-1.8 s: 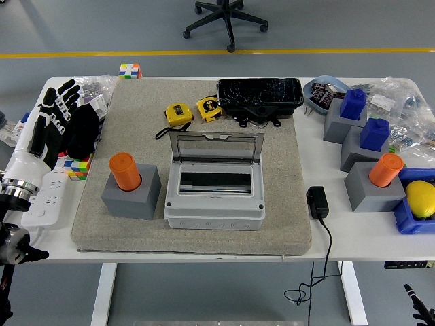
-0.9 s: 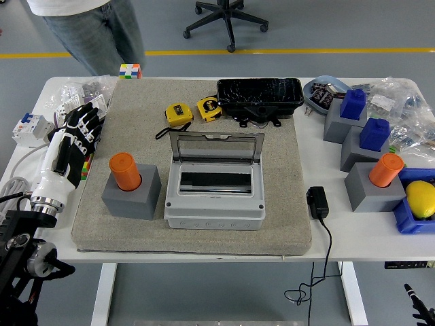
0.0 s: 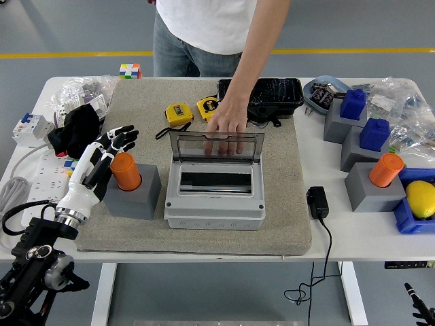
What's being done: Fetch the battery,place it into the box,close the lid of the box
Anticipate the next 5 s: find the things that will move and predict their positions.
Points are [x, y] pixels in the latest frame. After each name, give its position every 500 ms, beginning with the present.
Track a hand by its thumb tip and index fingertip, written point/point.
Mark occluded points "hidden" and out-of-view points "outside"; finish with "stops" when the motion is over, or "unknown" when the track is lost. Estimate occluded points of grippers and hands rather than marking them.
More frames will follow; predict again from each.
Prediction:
orange cylindrical battery: [126, 171] [128, 172] [129, 172] [127, 172] [126, 172] [126, 172] [126, 172] [125, 173] [124, 174] [122, 173] [122, 156]
left robot hand: [123, 136]/[133, 127] [132, 141]/[141, 133] [142, 150]/[145, 136] [152, 159]/[142, 135] [155, 164]/[140, 136] [156, 168]/[141, 141] [158, 170]/[143, 153] [160, 172]/[143, 166] [161, 171]/[141, 170] [161, 168]/[139, 168] [164, 153]/[141, 151]
human hand on the left: [154, 2]/[150, 3] [164, 19]/[160, 20] [169, 29]/[165, 30] outside outside outside outside outside [169, 35]/[168, 44] [167, 35]/[165, 40] [165, 36]/[163, 38]

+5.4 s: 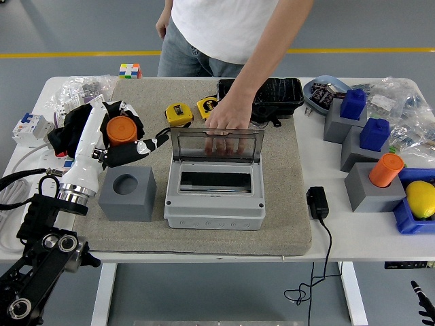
orange cylindrical battery: [122, 134] [170, 133] [216, 166] [222, 179] [223, 173] [223, 168] [220, 173] [220, 176] stops
left robot hand: [168, 137]/[142, 132] [217, 149]/[196, 131] [249, 189]/[239, 168] [255, 201]/[245, 182] [255, 196]/[244, 178] [256, 193]/[243, 176] [258, 199]/[241, 178] [261, 201]/[242, 180] [265, 201]/[242, 179] stops
right robot hand: [413, 282]/[419, 312] [415, 280]/[422, 311] [417, 278]/[424, 308] stops
human hand on the left: [164, 36]/[163, 39] [165, 36]/[164, 39] [165, 36]/[164, 39] [165, 36]/[164, 39] [159, 39]/[156, 43] [154, 43]/[148, 47] outside outside outside outside outside

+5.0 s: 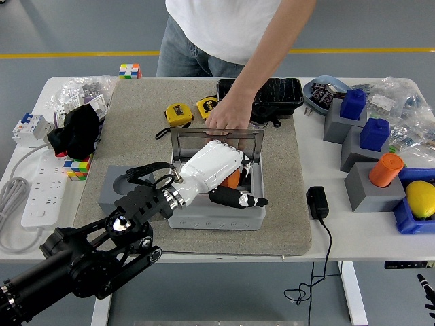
left robot hand: [268, 202]/[243, 181] [267, 206]/[251, 170] [274, 197]/[266, 156] [282, 188]/[275, 144] [270, 164]/[258, 119] [243, 123]/[226, 63] [216, 86]/[205, 40] [215, 85]/[201, 44] [226, 117]/[209, 74] [216, 145]/[202, 106] [206, 159]/[196, 124]
human hand on the left: outside outside [137, 8]/[135, 20] [161, 28]/[161, 32] [165, 30]/[164, 34] stops

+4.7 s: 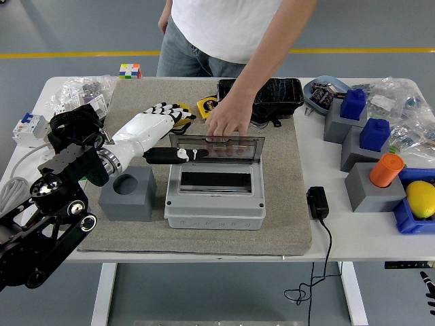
transparent box lid: [216, 149] [216, 149] [216, 151] [216, 155] [217, 170] [217, 178] stops
left robot hand: [208, 153]/[196, 117] [205, 163]/[196, 129] [201, 171]/[192, 140] [196, 181]/[191, 148] [196, 200]/[195, 175] [201, 194]/[204, 175] [198, 99]/[204, 71] [119, 40]/[143, 24] [134, 79]/[149, 74] [158, 101]/[171, 90] [156, 100]/[169, 89]
right robot hand: [421, 272]/[428, 303] [425, 270]/[432, 301] [432, 268]/[434, 299] outside outside outside [425, 270]/[430, 302] [415, 275]/[420, 306] [416, 286]/[425, 317] [422, 305]/[431, 325] [428, 305]/[434, 325]
human hand on the left: [165, 31]/[164, 35] [165, 31]/[164, 35] [165, 31]/[164, 35] [165, 31]/[164, 35] [165, 31]/[164, 35] [153, 22]/[152, 25] outside outside outside outside outside
human hand on the right: [206, 130]/[207, 156] [206, 130]/[207, 156] [205, 128]/[207, 156] [204, 127]/[207, 156] [204, 127]/[207, 156] [204, 127]/[207, 156] [230, 117]/[224, 132] outside outside outside outside

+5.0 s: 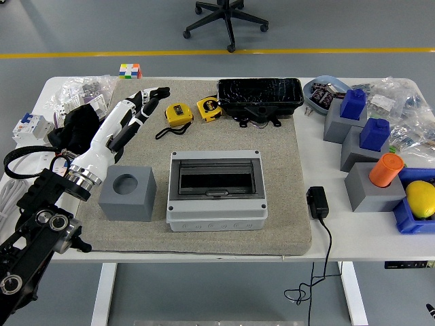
left robot hand: [156, 100]/[169, 89] [96, 79]/[117, 71] [53, 69]/[78, 63] [41, 73]/[66, 68] [38, 73]/[62, 68] [38, 72]/[62, 68] [33, 70]/[58, 66] [33, 68]/[58, 65] [36, 70]/[60, 66] [35, 71]/[61, 68] [30, 71]/[56, 68]
right robot hand: [428, 305]/[434, 325] [426, 304]/[434, 325] [425, 304]/[434, 325] [424, 304]/[433, 325] [422, 303]/[431, 325] [421, 301]/[430, 325] [420, 299]/[428, 325] [420, 297]/[428, 325] stops

